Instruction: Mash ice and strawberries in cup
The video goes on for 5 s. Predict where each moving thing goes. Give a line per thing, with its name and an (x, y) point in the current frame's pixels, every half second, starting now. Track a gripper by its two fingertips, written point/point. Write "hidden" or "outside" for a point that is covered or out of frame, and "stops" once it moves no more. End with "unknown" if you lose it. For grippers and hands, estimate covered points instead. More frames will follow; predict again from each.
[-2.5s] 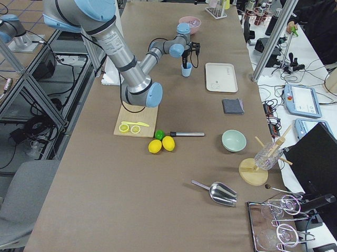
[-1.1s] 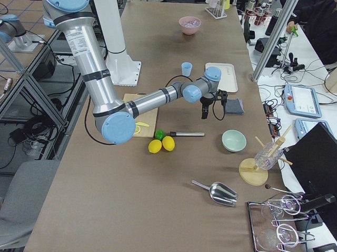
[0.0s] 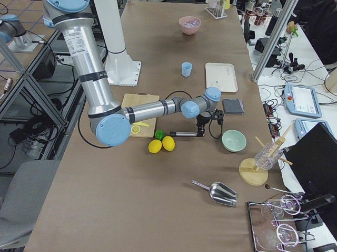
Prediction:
steel muddler with black tip: (187, 134) (187, 134) (189, 130) (193, 115) (192, 85) (191, 71) (190, 59) (189, 47) (190, 51) (191, 56) (190, 55)
robot's right gripper: (198, 126)/(198, 136) (195, 130)/(195, 139) (195, 131)/(196, 135) (202, 114)/(203, 118) (200, 81)/(201, 85) (196, 58)/(198, 62) (193, 44)/(195, 47) (194, 40)/(196, 43) (196, 44)/(197, 47) (194, 50)/(196, 53) (193, 52)/(195, 55)

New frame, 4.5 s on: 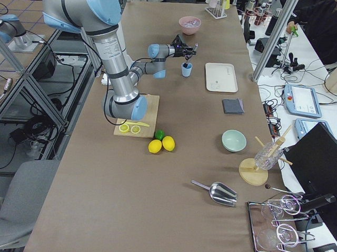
steel muddler with black tip: (191, 56) (190, 55) (190, 53) (191, 50) (191, 53) (191, 53) (192, 54) (197, 57) (207, 64) (201, 87) (196, 110)
robot's right gripper: (194, 50)/(196, 53) (193, 52)/(195, 55) (193, 47)/(195, 49) (194, 40)/(196, 43) (194, 48)/(196, 51) (194, 52)/(195, 54) (193, 51)/(195, 54) (200, 41)/(202, 43) (212, 60)/(214, 62) (208, 88)/(209, 91) (203, 111)/(203, 115)

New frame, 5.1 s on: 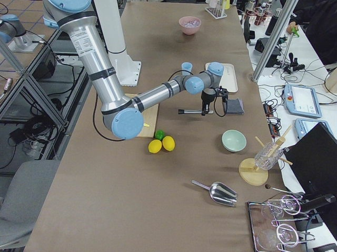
steel muddler with black tip: (195, 112) (194, 117) (193, 122) (192, 127) stops
robot's right gripper: (203, 113)/(203, 116) (200, 123)/(200, 126) (199, 127)/(199, 130) (201, 122)/(201, 132) (215, 119)/(217, 133) (209, 143)/(212, 160) (193, 163)/(194, 183) stops

